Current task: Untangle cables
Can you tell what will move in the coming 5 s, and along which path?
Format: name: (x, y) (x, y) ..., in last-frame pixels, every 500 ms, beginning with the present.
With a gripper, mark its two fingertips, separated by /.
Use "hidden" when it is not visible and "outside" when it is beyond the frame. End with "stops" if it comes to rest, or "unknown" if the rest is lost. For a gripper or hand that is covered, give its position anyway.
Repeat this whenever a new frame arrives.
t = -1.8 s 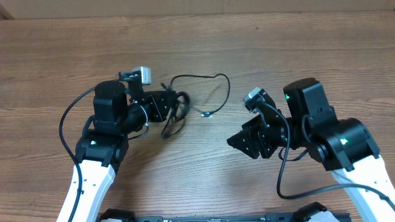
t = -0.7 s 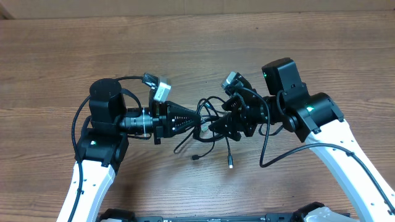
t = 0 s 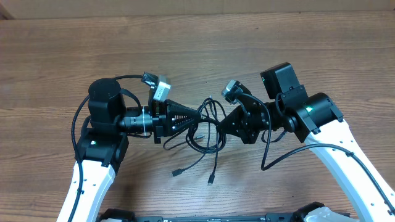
black cable with silver plugs: (207, 128) (212, 128) (196, 112) (206, 112) (215, 122) (211, 122) (209, 123) (208, 125) (207, 126) (205, 120) (218, 113)
black USB cable: (201, 136) (210, 134) (186, 124) (196, 120) (205, 127) (201, 128) (201, 131) (201, 135) (201, 136) (199, 129) (212, 118)
thin black cable: (200, 137) (204, 133) (183, 127) (193, 122) (203, 127) (199, 129) (197, 131) (197, 134) (197, 134) (195, 129) (206, 118)
robot's left gripper: (199, 116)/(199, 116) (189, 109)/(189, 109) (167, 112)/(167, 112) (195, 99)/(195, 99) (200, 119)/(200, 119) (200, 114)/(200, 114) (195, 98)/(195, 98) (195, 98)/(195, 98) (198, 104)/(198, 103) (198, 103)/(198, 103) (193, 108)/(193, 108)
robot's right gripper: (220, 127)/(220, 127) (226, 131)/(226, 131) (256, 111)/(256, 111) (239, 128)/(247, 117) (238, 115)/(246, 102) (243, 137)/(252, 129) (238, 128)/(245, 116) (224, 127)/(228, 116) (214, 120)/(219, 107) (210, 115)/(210, 115) (230, 108)/(230, 108)

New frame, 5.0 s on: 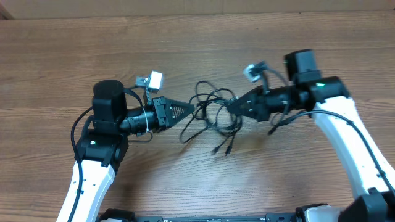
black cable with silver plugs: (218, 113) (238, 104) (241, 99) (237, 105) (233, 110) (221, 114) (192, 130) (190, 117) (185, 115) (177, 123) (187, 125)
black USB cable: (212, 118) (231, 107) (233, 101) (229, 107) (224, 114) (203, 123) (167, 137) (168, 119) (170, 113) (164, 121) (176, 119)
thin black cable: (206, 118) (223, 106) (225, 99) (223, 106) (219, 114) (197, 124) (162, 135) (163, 117) (165, 111) (159, 118) (170, 115)
robot's left gripper: (193, 108)/(193, 108) (167, 128)/(167, 128) (150, 130)/(161, 120) (178, 123)/(193, 114) (207, 130)/(207, 130) (183, 132)/(183, 132) (154, 121)/(154, 121) (162, 86)/(162, 86) (170, 81)/(170, 81) (172, 83)/(172, 83) (176, 88)/(176, 88)
robot's right gripper: (230, 108)/(230, 108) (258, 94)/(258, 94) (258, 96)/(258, 96) (254, 100)/(254, 100) (246, 106)/(246, 106) (267, 108)/(267, 108) (281, 104)/(291, 108) (236, 122)/(245, 125) (202, 114)/(220, 114) (175, 128)/(192, 126) (190, 120)/(190, 120)

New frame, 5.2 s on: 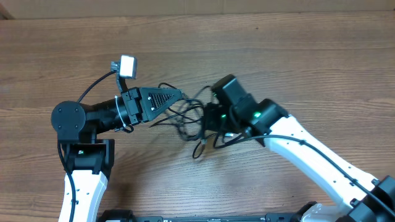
black cable with silver plugs: (195, 125) (241, 128) (249, 117) (246, 117) (246, 118) (245, 118) (243, 118) (241, 117) (255, 113) (264, 117) (266, 116)
black USB cable: (185, 116) (247, 113) (250, 108) (248, 109) (248, 109) (244, 108) (239, 107) (235, 106) (244, 136) (255, 152) (253, 152)
thin black cable: (179, 112) (250, 113) (257, 106) (255, 107) (255, 108) (251, 108) (247, 108) (242, 107) (248, 138) (259, 155) (255, 155)
robot's left gripper: (179, 93)/(179, 93) (179, 96)/(179, 96) (180, 100)/(180, 100) (181, 113)/(181, 112) (175, 115)/(176, 113) (175, 116)/(176, 114) (174, 117)/(177, 113) (180, 129)/(194, 117) (203, 119)/(222, 115) (241, 133)/(261, 134) (234, 154)/(255, 142)
robot's right gripper: (208, 121)/(208, 121) (272, 112)/(280, 118) (274, 109)/(293, 119) (254, 101)/(279, 109) (250, 84)/(270, 89) (248, 88)/(265, 93) (248, 103)/(248, 103) (242, 84)/(242, 84) (257, 92)/(257, 92) (259, 97)/(259, 97) (264, 97)/(264, 97)

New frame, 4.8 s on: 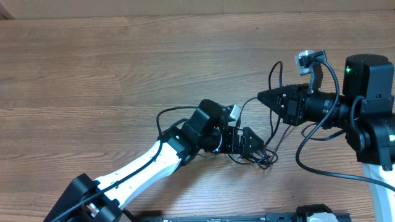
black cable with silver plugs: (265, 117) (266, 114) (266, 111) (267, 108) (287, 77) (374, 74) (346, 65) (362, 74) (378, 83) (381, 85) (373, 82)
black USB cable: (257, 155) (248, 146) (240, 136) (231, 126) (217, 128) (214, 134) (211, 136) stops
thin black cable: (260, 158) (246, 150) (231, 143) (216, 136) (157, 141) (151, 148) (149, 153) stops
robot's left gripper: (240, 146)/(262, 143) (242, 170)/(262, 148) (252, 160)/(255, 155) (202, 123)/(202, 123) (152, 131)/(152, 131) (145, 139)/(152, 132) (138, 147)/(159, 127) stops
robot's right gripper: (261, 96)/(261, 96) (265, 97)/(265, 97) (265, 104)/(265, 104) (281, 102)/(281, 102) (371, 30)/(371, 31) outside outside outside outside (391, 41)/outside (362, 56)/(381, 77)

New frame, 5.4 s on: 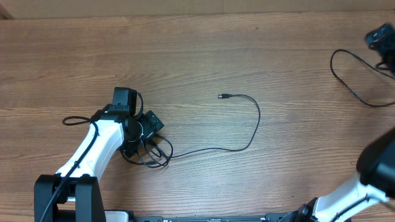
black USB cable: (211, 136) (211, 136) (211, 136) (211, 136) (209, 136) (209, 136) (209, 136) (209, 136) (206, 132) (203, 128) (199, 127)
thin black cable: (149, 153) (149, 153) (149, 152) (148, 148) (147, 141) (147, 138) (147, 138) (147, 138) (148, 134) (149, 129) (148, 121)
robot's left gripper: (138, 147)/(159, 127) (138, 147)/(159, 127) (138, 141)/(159, 121) (149, 130)/(169, 115) (144, 113)/(155, 107) (112, 151)/(142, 137) (126, 166)/(137, 156) (140, 165)/(147, 157) (145, 156)/(145, 156) (145, 134)/(145, 134) (136, 119)/(137, 119)
robot's right gripper: (375, 32)/(394, 56) (373, 14)/outside (290, 88)/(315, 104) (248, 114)/(276, 124) (244, 117)/(273, 129) (246, 117)/(274, 129) (242, 111)/(272, 125) (244, 116)/(275, 129) (244, 116)/(275, 129) (242, 111)/(273, 125) (212, 103)/(240, 113)

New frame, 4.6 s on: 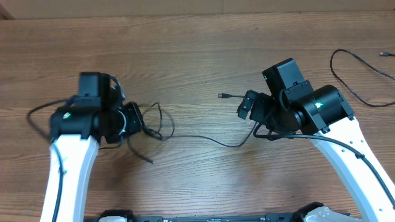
black USB cable: (202, 127) (199, 127) (195, 126) (193, 122) (189, 117) (183, 124) (185, 126) (189, 126) (191, 126) (196, 125) (199, 125)
thin black cable: (149, 128) (148, 120) (146, 111) (147, 104) (148, 101) (154, 113) (154, 116) (160, 114) (163, 113) (167, 113) (169, 113)
robot's left gripper: (142, 122)/(142, 122) (137, 118)/(137, 118) (138, 116)/(139, 116) (141, 108)/(141, 108) (129, 90)/(130, 90) (124, 100)/(124, 100) (126, 100)/(127, 100) (141, 92)/(141, 91) (148, 93)/(148, 93) (158, 95)/(158, 95) (162, 97)/(163, 97)
robot's right gripper: (241, 110)/(272, 124) (202, 108)/(230, 115) (171, 131)/(196, 131) (177, 129)/(191, 130) (205, 121)/(206, 121) (235, 131)/(235, 131) (255, 125)/(267, 129) (223, 122)/(237, 130) (187, 132)/(197, 140) (169, 134)/(177, 143) (167, 132)/(174, 142)

